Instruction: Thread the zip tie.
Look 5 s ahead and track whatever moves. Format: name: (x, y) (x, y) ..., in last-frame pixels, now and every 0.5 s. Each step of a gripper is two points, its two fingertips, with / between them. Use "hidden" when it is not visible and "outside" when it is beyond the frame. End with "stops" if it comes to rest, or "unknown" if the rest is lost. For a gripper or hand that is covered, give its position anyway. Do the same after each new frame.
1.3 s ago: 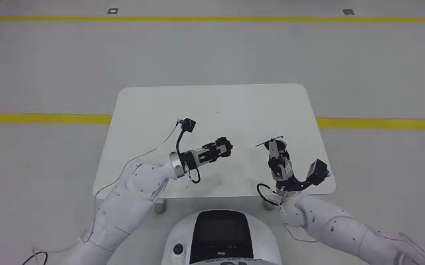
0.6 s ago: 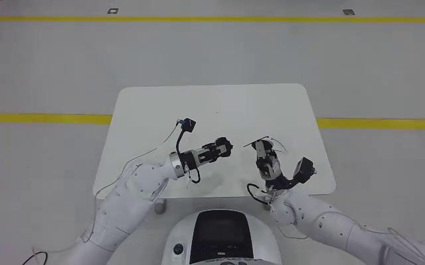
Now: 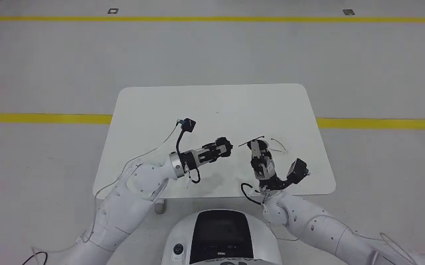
black zip tie: (251, 140) (249, 140) (247, 140) (246, 140) (245, 140) (244, 140) (244, 139) (246, 140) (249, 141) (253, 144) (256, 149)
robot's right gripper: (254, 139)/(254, 139) (251, 138)/(251, 138) (249, 138)/(249, 138) (248, 138)/(249, 138) (247, 138)/(247, 138) (247, 138)/(247, 138) (245, 138)/(246, 138) (248, 139)/(248, 139) (253, 140)/(253, 140) (255, 141)/(255, 141) (260, 149)/(260, 149)

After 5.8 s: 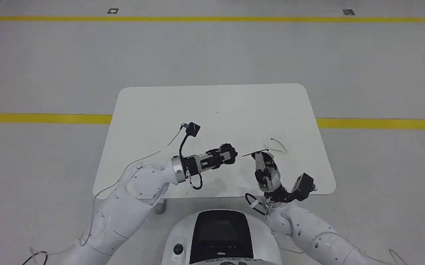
black zip tie: (256, 152) (254, 150) (252, 150) (251, 149) (250, 149) (249, 148) (248, 148) (249, 149) stops
robot's right gripper: (258, 151)/(258, 151) (257, 149)/(257, 148) (254, 149)/(254, 149) (254, 148)/(254, 148) (253, 148)/(253, 147) (252, 147)/(252, 146) (250, 147)/(250, 147) (250, 148)/(251, 148) (251, 149)/(251, 149) (249, 152)/(249, 152) (254, 150)/(254, 150)

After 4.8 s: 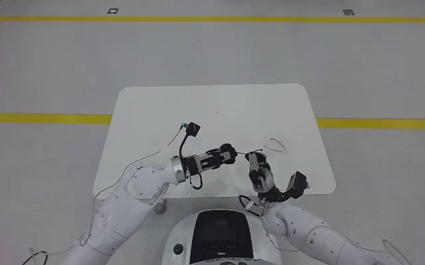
black zip tie: (250, 152) (251, 151) (250, 150) (246, 150) (245, 150) (243, 150) (243, 151) (246, 152) (248, 153) (247, 148) (244, 140)
black zip tie: (235, 154) (235, 154) (235, 154) (235, 154) (235, 154) (235, 154) (235, 154) (235, 154) (235, 154) (234, 150) (231, 145)
robot's left gripper: (235, 152)/(235, 152) (235, 152)/(235, 152) (235, 152)/(235, 152) (235, 152)/(235, 152) (235, 152)/(235, 152) (235, 152)/(235, 152) (235, 152)/(235, 152) (235, 152)/(235, 152) (235, 152)/(235, 152) (235, 151)/(235, 151) (230, 143)/(230, 143)
robot's right gripper: (252, 152)/(252, 151) (253, 149)/(253, 149) (251, 149)/(252, 148) (248, 149)/(248, 149) (246, 151)/(246, 150) (246, 149)/(246, 148) (245, 148)/(245, 148) (245, 149)/(245, 149) (248, 159)/(258, 143) (249, 170)/(266, 143) (243, 175)/(277, 143)

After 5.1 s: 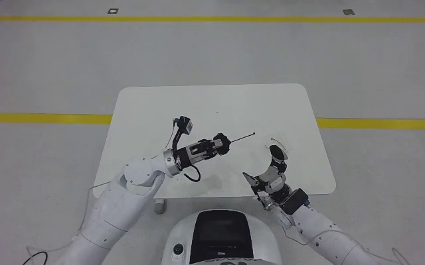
black zip tie: (242, 138) (248, 144) (248, 140) (250, 136) (252, 133) (254, 130) stops
black zip tie: (230, 142) (235, 149) (237, 148) (239, 145) (243, 143) (246, 140) stops
robot's left gripper: (228, 141)/(228, 141) (235, 147)/(235, 147) (237, 146)/(236, 146) (240, 143)/(240, 143) (244, 143)/(244, 143) (245, 139)/(244, 138) stops
robot's right gripper: (242, 176)/(278, 144) (237, 171)/(280, 145) (237, 168)/(280, 143) (237, 165)/(283, 143) (239, 163)/(286, 141) (245, 157)/(289, 138) (248, 147)/(262, 140) (247, 141)/(252, 139) stops

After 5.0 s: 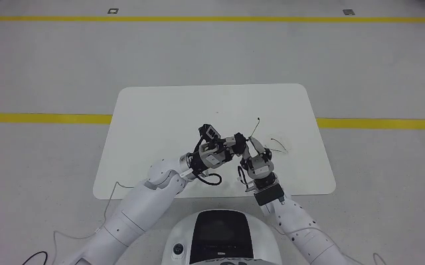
black zip tie: (254, 130) (254, 132) (254, 134) (254, 136) (251, 138) (250, 139) (250, 139) (253, 140) stops
robot's right gripper: (244, 141)/(251, 138) (245, 139)/(250, 137) (247, 138)/(247, 138) (245, 140)/(246, 140) (245, 141)/(245, 140) (246, 141)/(247, 141) (249, 140)/(249, 140) (255, 138)/(255, 138) (256, 138)/(257, 138) (259, 137)/(260, 137) (261, 137)/(262, 137)

